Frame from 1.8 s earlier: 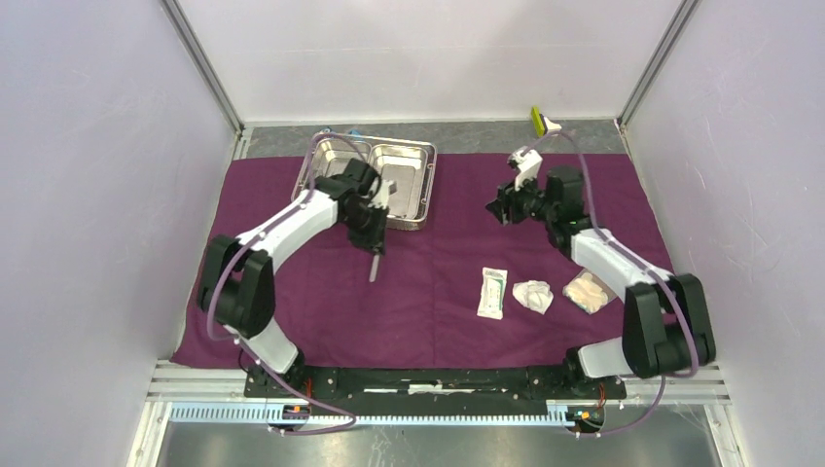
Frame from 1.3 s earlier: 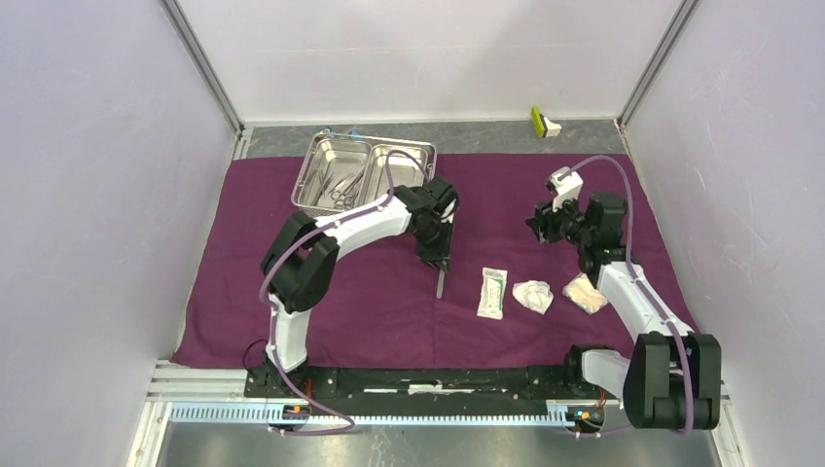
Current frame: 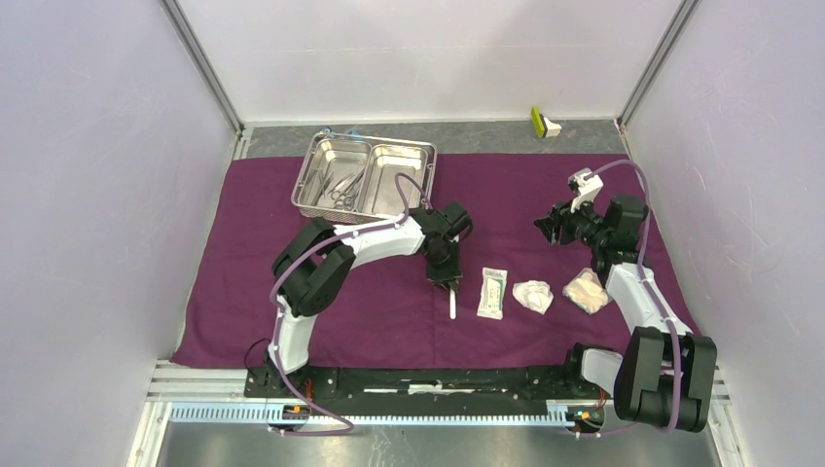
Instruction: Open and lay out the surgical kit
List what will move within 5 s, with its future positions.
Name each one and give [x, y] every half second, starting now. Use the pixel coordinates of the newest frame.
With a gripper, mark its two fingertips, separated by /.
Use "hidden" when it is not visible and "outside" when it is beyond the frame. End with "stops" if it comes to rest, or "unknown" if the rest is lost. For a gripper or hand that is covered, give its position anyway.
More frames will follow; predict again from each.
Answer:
robot's left gripper: [454, 292]/[457, 291] [449, 294]/[452, 294] [449, 294]/[453, 294] [449, 295]/[454, 294] [449, 295]/[454, 294] [449, 295]/[455, 293] [448, 293]/[454, 292] [434, 267]/[449, 265] [367, 210]/[393, 200] [345, 204]/[373, 192] [337, 205]/[364, 193]
robot's right gripper: [535, 220]/[547, 213] [534, 222]/[546, 215] [534, 222]/[546, 216] [534, 223]/[546, 217] [534, 223]/[545, 217] [534, 223]/[546, 217] [533, 224]/[545, 218] [494, 243]/[503, 232] [463, 275]/[468, 263] [457, 279]/[461, 267] [454, 281]/[457, 270]

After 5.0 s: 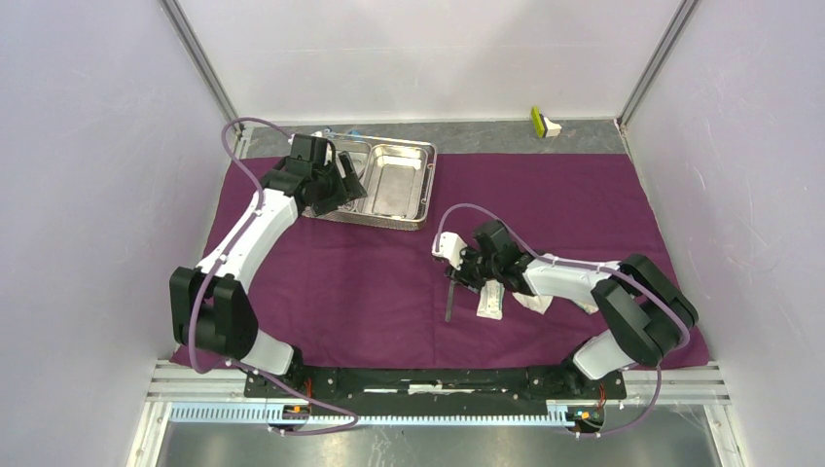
robot's left gripper: [337, 205]/[364, 193] [334, 205]/[361, 192] [331, 204]/[358, 191] [312, 199]/[346, 196] [309, 252]/[329, 279] [308, 289]/[315, 322] [318, 292]/[315, 326] [324, 274]/[322, 309] [322, 202]/[341, 231] [332, 194]/[350, 220] [348, 209]/[356, 221]
robot's right gripper: [453, 281]/[456, 270] [449, 281]/[452, 270] [448, 280]/[450, 269] [464, 257]/[469, 245] [506, 205]/[515, 197] [520, 200]/[530, 194] [528, 195]/[538, 190] [559, 207]/[569, 202] [578, 230]/[589, 224] [587, 226]/[598, 219] [580, 215]/[592, 210]

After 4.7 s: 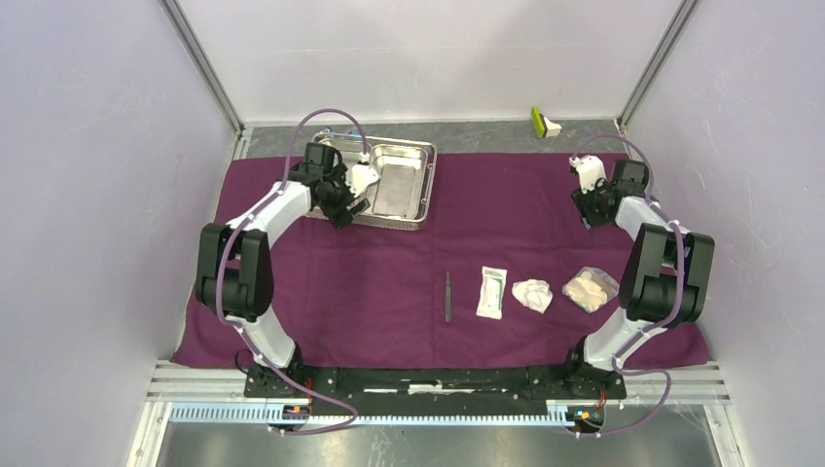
thin steel instrument: hidden hidden hidden hidden hidden hidden [308, 196] [308, 196] [309, 196] [310, 193] [311, 175]
robot's left gripper: [336, 197]/[351, 221] [357, 211]/[362, 217] [359, 214]/[362, 219] [354, 217]/[354, 220] [347, 217]/[347, 220] [331, 205]/[336, 224] [304, 173]/[324, 183] [306, 180]/[321, 186] [310, 186]/[318, 189] [313, 187]/[315, 188] [307, 156]/[307, 156]
robot's right gripper: [583, 219]/[595, 213] [579, 215]/[591, 209] [577, 214]/[589, 209] [577, 214]/[589, 209] [576, 215]/[588, 210] [569, 211]/[581, 206] [559, 203]/[570, 198] [556, 208]/[568, 203] [556, 209]/[567, 204] [555, 210]/[566, 205] [537, 199]/[548, 193]

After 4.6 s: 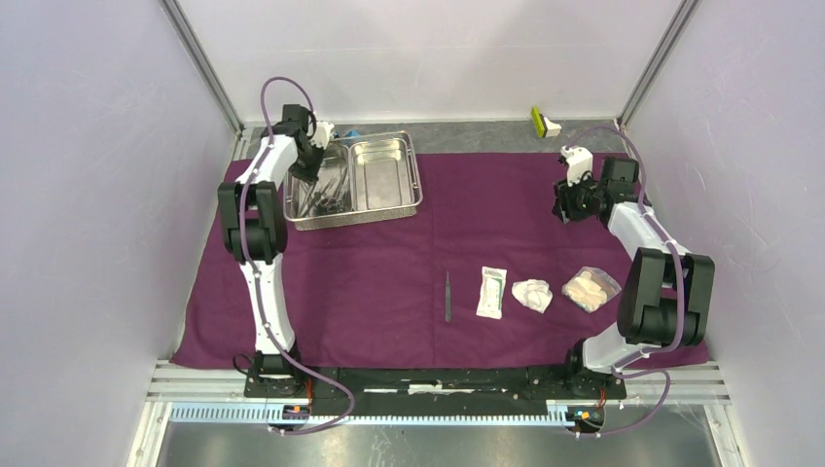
thin steel instrument: [311, 192] [312, 168] [333, 158] [377, 179] [412, 228] [414, 234] [413, 232] [411, 225] [408, 209] [411, 203] [413, 203]
robot's left gripper: [312, 183]/[314, 183] [307, 152]/[307, 152] [322, 155]/[322, 155] [376, 172]/[376, 172] [408, 218]/[408, 218] [407, 221]/[407, 221] [409, 223]/[409, 223] [410, 220]/[409, 223] [388, 175]/[392, 198] [409, 177]/[409, 204] [417, 184]/[416, 199]
robot's right gripper: [553, 210]/[564, 205] [528, 194]/[538, 186] [502, 191]/[512, 182] [426, 199]/[429, 184] [426, 241]/[425, 225] [433, 249]/[432, 231] [423, 253]/[422, 237] [419, 246]/[419, 246] [412, 221]/[412, 221] stops

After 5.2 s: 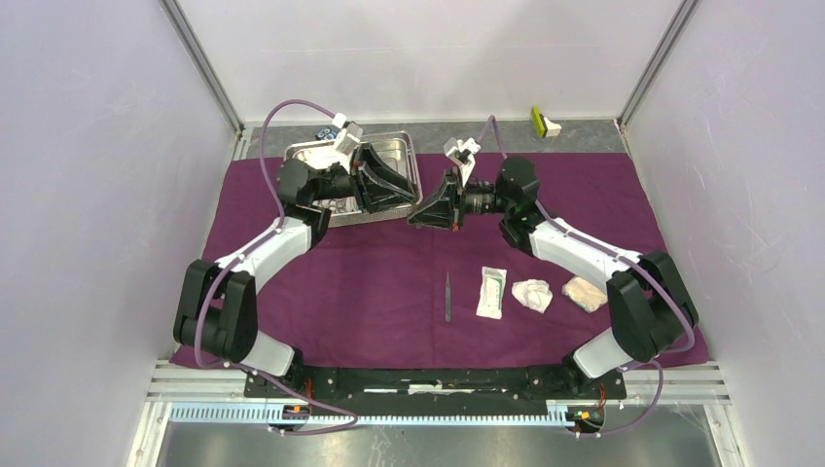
thin steel instrument: [415, 204] [415, 204] [414, 200] [384, 218] [382, 249] [382, 280] [391, 285] [397, 287] [383, 280] [378, 274] [395, 291]
robot's left gripper: [417, 186]/[416, 196] [418, 190]/[418, 193] [417, 195]/[417, 196] [388, 214]/[389, 215] [363, 262]/[363, 263] [384, 274]/[385, 274] [397, 286]/[398, 286] [402, 281]/[403, 281] [388, 276]/[388, 276] [378, 266]/[378, 266] [394, 284]/[394, 284]
robot's right gripper: [408, 218]/[408, 218] [408, 219]/[408, 219] [412, 223]/[413, 216] [437, 220]/[442, 204] [460, 222]/[467, 207] [491, 220]/[501, 205] [507, 224]/[519, 209] stops

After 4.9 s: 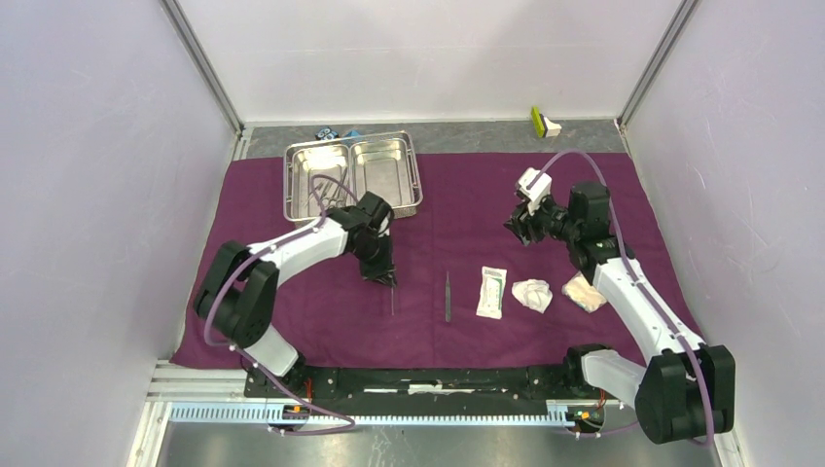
thin steel instrument: [392, 289] [423, 303] [424, 301] [424, 302] [425, 303] [425, 303] [425, 303] [421, 301] stops
robot's left gripper: [395, 284]/[395, 284] [425, 297]/[425, 297] [426, 296]/[426, 296] [425, 297]/[426, 296] [424, 298]/[427, 297] [423, 298]/[428, 297] [423, 297]/[427, 296] [420, 296]/[424, 295] stops
robot's right gripper: [504, 222]/[516, 207] [509, 223]/[522, 207] [511, 228]/[524, 212] [511, 230]/[524, 214] [511, 234]/[524, 218] stops

